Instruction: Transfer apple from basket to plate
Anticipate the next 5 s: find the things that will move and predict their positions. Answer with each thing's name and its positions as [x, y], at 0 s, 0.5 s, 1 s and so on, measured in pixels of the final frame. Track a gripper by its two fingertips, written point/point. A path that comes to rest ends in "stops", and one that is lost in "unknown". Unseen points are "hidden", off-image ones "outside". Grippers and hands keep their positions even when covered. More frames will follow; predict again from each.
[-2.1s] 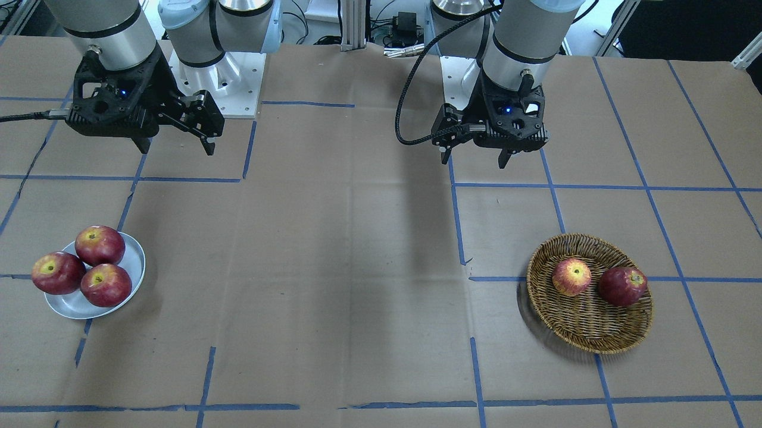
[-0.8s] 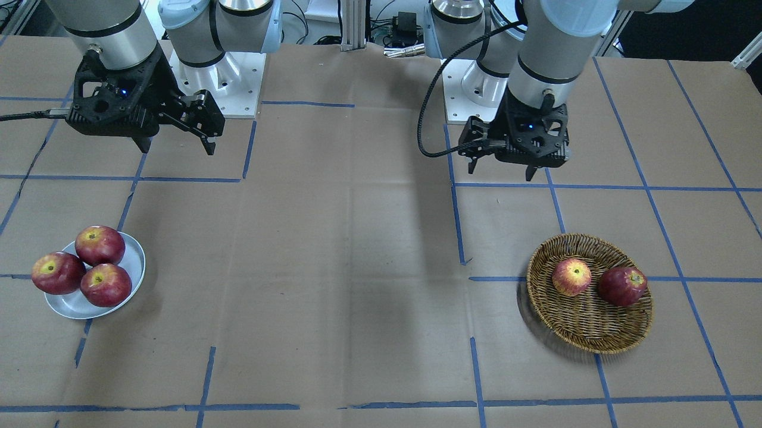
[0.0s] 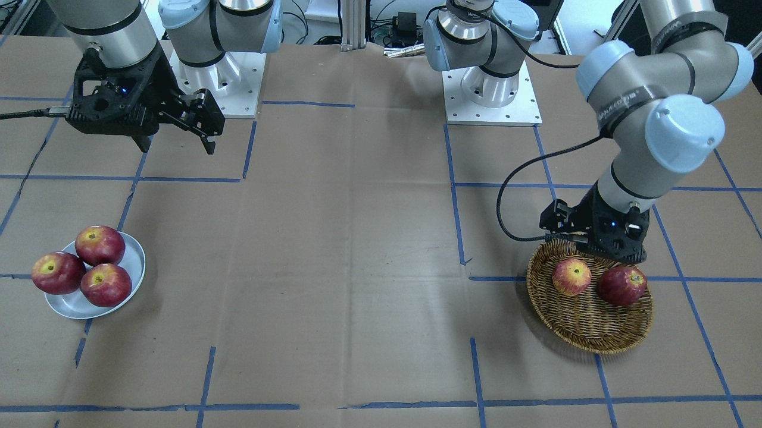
red-yellow apple: [571, 277] [571, 277] [571, 277] [566, 275] [543, 267] [521, 260] [481, 256] [428, 266] [375, 276] [346, 280] [346, 278]
robot's left gripper: [600, 261]/[553, 248] [605, 284]/[560, 272] [594, 283]/[552, 271] [586, 285]/[548, 275] [583, 286]/[556, 279] [566, 269]/[537, 265] [472, 256]/[442, 256] [384, 273]/[355, 272] [365, 277]/[337, 277] [364, 276]/[334, 276] [364, 276]/[331, 276]

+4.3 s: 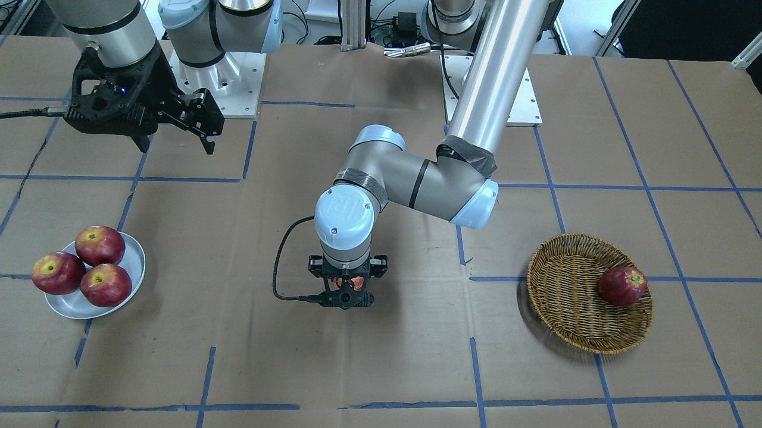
red-yellow apple: [346, 282] [346, 279] [346, 276] [346, 274] [346, 273] [346, 273] [346, 273] [346, 273] [340, 272] [319, 268] [298, 264]
robot's left gripper: [364, 277]/[336, 277] [363, 276]/[332, 276] [366, 275]/[328, 275] [367, 272]/[323, 272] [391, 251]/[340, 251] [461, 212]/[405, 210] [516, 166]/[458, 163] [525, 148]/[467, 145] [525, 145]/[467, 142] stops
robot's right gripper: [211, 151]/[151, 149] [211, 152]/[151, 150] [211, 154]/[152, 153] [210, 153]/[150, 151] [206, 155]/[146, 152] [217, 169]/[158, 166] [289, 219]/[234, 216] [358, 262]/[312, 258] [371, 274]/[329, 271] [363, 279]/[333, 277] [346, 273]/[317, 271]

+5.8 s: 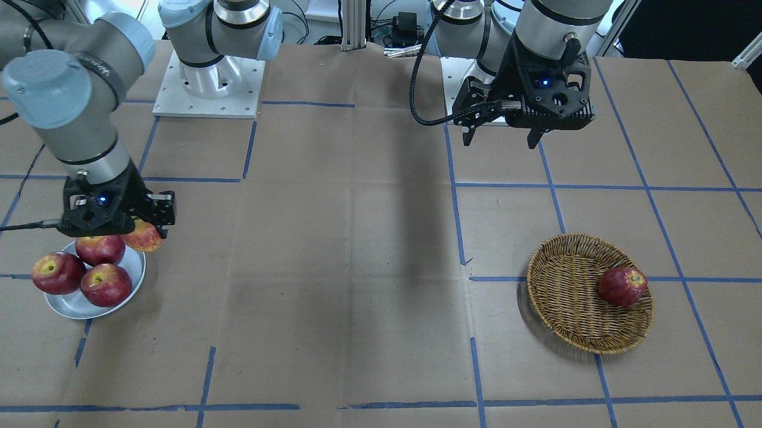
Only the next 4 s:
red-yellow apple: [143, 234] [101, 244] [63, 253] [65, 256] stops
robot's right gripper: [168, 236]/[136, 238] [98, 245]/[65, 251] [89, 256]/[58, 261] [92, 258]/[62, 263] [91, 259]/[57, 265] [93, 256]/[36, 265] [131, 226]/[68, 238] [198, 161]/[139, 164] [207, 134]/[150, 130]

